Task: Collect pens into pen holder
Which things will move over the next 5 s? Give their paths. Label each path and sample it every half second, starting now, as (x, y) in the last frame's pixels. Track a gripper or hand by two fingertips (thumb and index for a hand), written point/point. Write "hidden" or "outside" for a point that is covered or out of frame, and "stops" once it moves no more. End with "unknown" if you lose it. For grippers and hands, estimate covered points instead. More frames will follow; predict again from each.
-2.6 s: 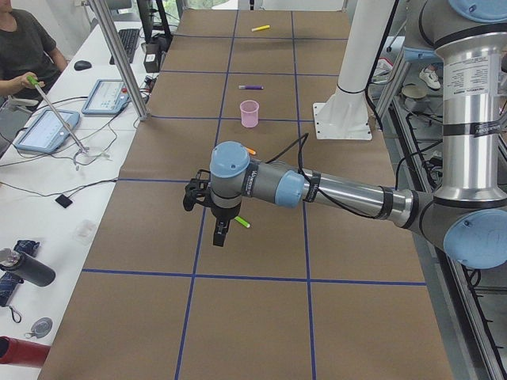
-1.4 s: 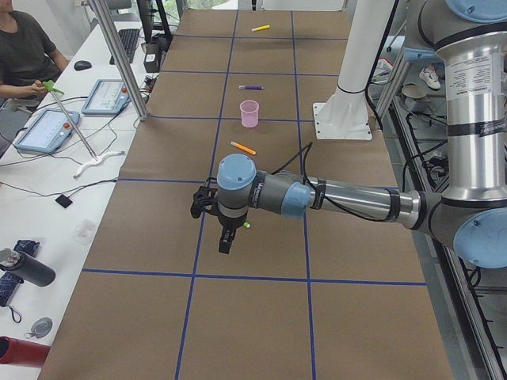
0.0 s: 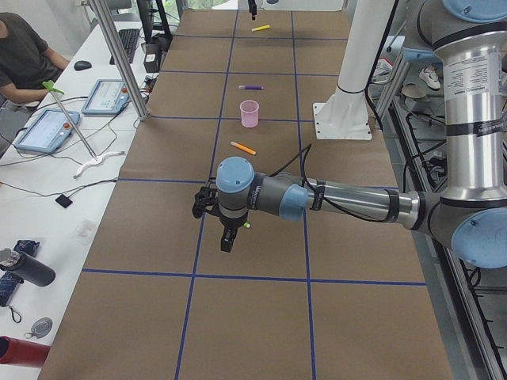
yellow pen: (261, 28) (261, 28) (261, 28) (261, 28) (261, 28) (261, 28) (261, 28) (261, 28) (257, 27) (252, 26) (244, 33)
robot's right gripper: (253, 20)/(251, 13) (256, 24)/(252, 18) (258, 28)/(254, 22) (260, 29)/(257, 25) (260, 30)/(257, 26) (261, 30)/(258, 26) (261, 31)/(259, 27) (261, 31)/(259, 28) (261, 30)/(260, 29) (254, 29)/(253, 28) (241, 28)/(241, 27)

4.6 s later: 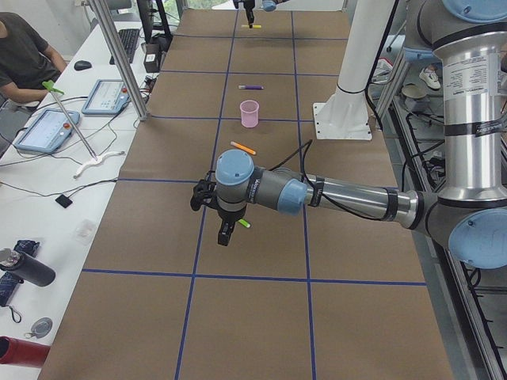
yellow pen: (251, 26) (242, 34) (234, 43) (225, 51) (230, 65) (235, 76) (239, 86) (243, 96) (248, 107) (250, 112) (250, 112)
robot's left gripper: (225, 241)/(234, 216) (223, 238)/(233, 214) (221, 229)/(233, 206) (221, 208)/(233, 188) (220, 199)/(233, 180) (219, 198)/(232, 180) (219, 198)/(232, 179) (219, 201)/(232, 183) (223, 205)/(237, 188) (228, 214)/(242, 201) (227, 216)/(239, 204)
robot's right gripper: (251, 28)/(251, 27) (239, 31)/(239, 30) (230, 42)/(230, 41) (223, 52)/(223, 51) (226, 64)/(226, 63) (237, 82)/(237, 81) (244, 91)/(244, 90) (244, 96)/(244, 95) (245, 95)/(245, 90) (242, 81)/(242, 76) (240, 65)/(241, 61)

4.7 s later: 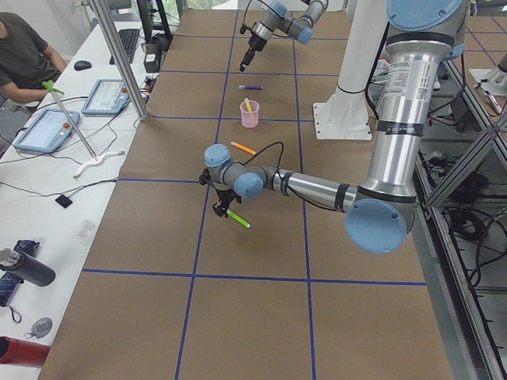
green pen: (236, 217) (236, 217) (236, 216) (237, 216) (237, 207) (235, 167) (234, 127) (236, 102) (243, 94) (243, 96) (245, 99)
robot's left gripper: (227, 216)/(240, 203) (226, 217)/(237, 206) (228, 219)/(237, 210) (231, 219)/(236, 214) (232, 211)/(235, 208) (225, 170)/(228, 168) (228, 125)/(231, 123) (234, 95)/(237, 93) (238, 90)/(240, 89) (239, 93)/(242, 91) (240, 94)/(243, 92)
robot's right gripper: (240, 72)/(241, 68) (240, 61)/(241, 56) (241, 58)/(241, 53) (240, 57)/(241, 52) (239, 56)/(240, 51) (240, 53)/(241, 48) (239, 54)/(240, 49) (241, 58)/(242, 53) (245, 65)/(247, 59) (245, 68)/(247, 62) (245, 70)/(248, 63)

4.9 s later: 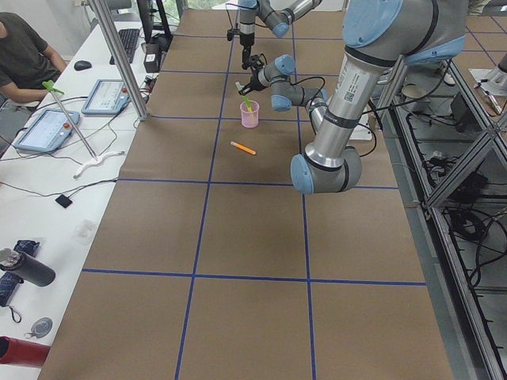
green pen: (244, 97) (246, 102) (249, 107) (251, 112) stops
human hand on the right: outside outside outside (13, 86)/(10, 97) (13, 87)/(14, 97) (14, 87)/(17, 97) (14, 88)/(20, 97) stops
robot's left gripper: (240, 94)/(242, 92) (239, 95)/(245, 90) (236, 98)/(246, 87) (227, 108)/(236, 95) (227, 108)/(236, 95) (227, 106)/(236, 93) (228, 104)/(237, 91) (229, 109)/(237, 95) (226, 120)/(235, 106) (225, 125)/(235, 111) (225, 126)/(235, 112)
robot's right gripper: (245, 70)/(247, 63) (244, 72)/(247, 65) (242, 81)/(245, 74) (244, 89)/(247, 81) (247, 90)/(249, 85) (248, 91)/(250, 86) (248, 88)/(249, 86) (239, 82)/(240, 81) (232, 82)/(233, 80) (233, 88)/(234, 87) (240, 95)/(240, 94)

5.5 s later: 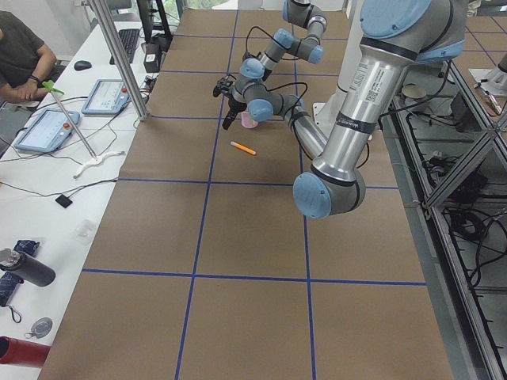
robot's left gripper: (225, 129)/(235, 115) (227, 135)/(236, 121) (236, 144)/(245, 131) (236, 144)/(248, 134) (234, 146)/(245, 138) (236, 150)/(245, 143) (238, 149)/(245, 142) (237, 149)/(244, 143) stops
robot's right gripper: (243, 100)/(243, 98) (243, 100)/(243, 92) (237, 84)/(238, 77) (235, 67)/(237, 59) (239, 59)/(241, 51) (241, 52)/(242, 45) stops

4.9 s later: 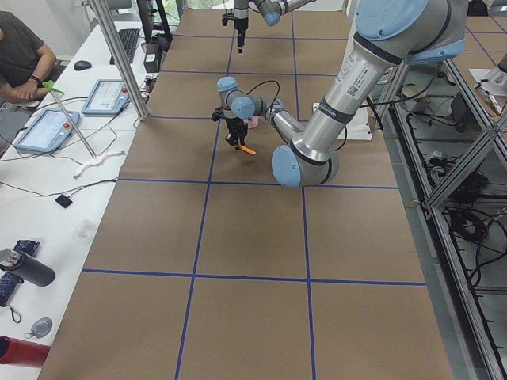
orange pen: (243, 148) (242, 146) (239, 133) (236, 115) (233, 98) (235, 93) (239, 94) (243, 95) (247, 102) (248, 112) hidden
robot's left gripper: (238, 150)/(243, 145) (240, 149)/(242, 147) (236, 136)/(238, 134) (232, 110)/(233, 108) (228, 95)/(229, 93) (232, 93)/(232, 91) (238, 94)/(240, 92) (243, 95)/(244, 93) (243, 95)/(244, 93) (240, 97)/(247, 88) (228, 117)/(238, 105)
robot's right gripper: (240, 53)/(242, 46) (240, 53)/(242, 46) (240, 52)/(241, 45) (239, 51)/(241, 44) (239, 50)/(241, 43) (238, 50)/(240, 43) (238, 50)/(240, 43) (238, 50)/(240, 43) (239, 50)/(241, 43) (239, 49)/(241, 42) (241, 39)/(242, 32)

